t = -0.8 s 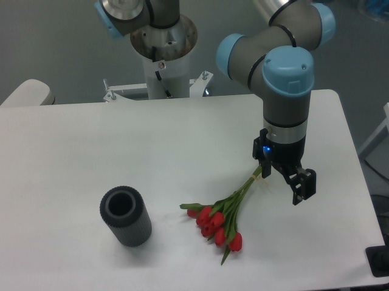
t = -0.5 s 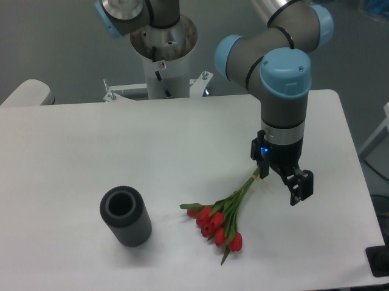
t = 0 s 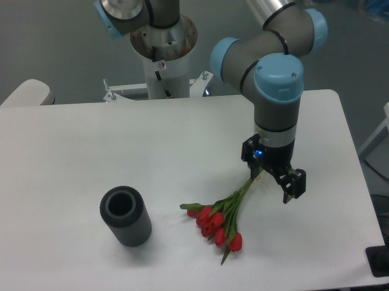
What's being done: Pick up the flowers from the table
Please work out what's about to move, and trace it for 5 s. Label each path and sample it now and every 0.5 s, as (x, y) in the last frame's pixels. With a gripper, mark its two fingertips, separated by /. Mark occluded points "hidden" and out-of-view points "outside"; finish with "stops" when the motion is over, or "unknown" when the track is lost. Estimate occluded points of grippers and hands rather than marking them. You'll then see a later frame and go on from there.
bouquet of red tulips: (226, 210) (226, 210) (226, 210) (226, 210) (226, 210) (226, 210) (225, 210) (223, 209) (224, 211) (228, 216) (215, 225)
gripper: (286, 198)/(256, 176) (266, 195)/(233, 179) (255, 190)/(226, 176) (256, 192)/(227, 178) (245, 199)/(218, 184) (244, 202)/(218, 185) (241, 203)/(223, 191) (237, 202)/(227, 196) (238, 203)/(230, 197) (247, 209)/(238, 203) (236, 218)/(225, 211)

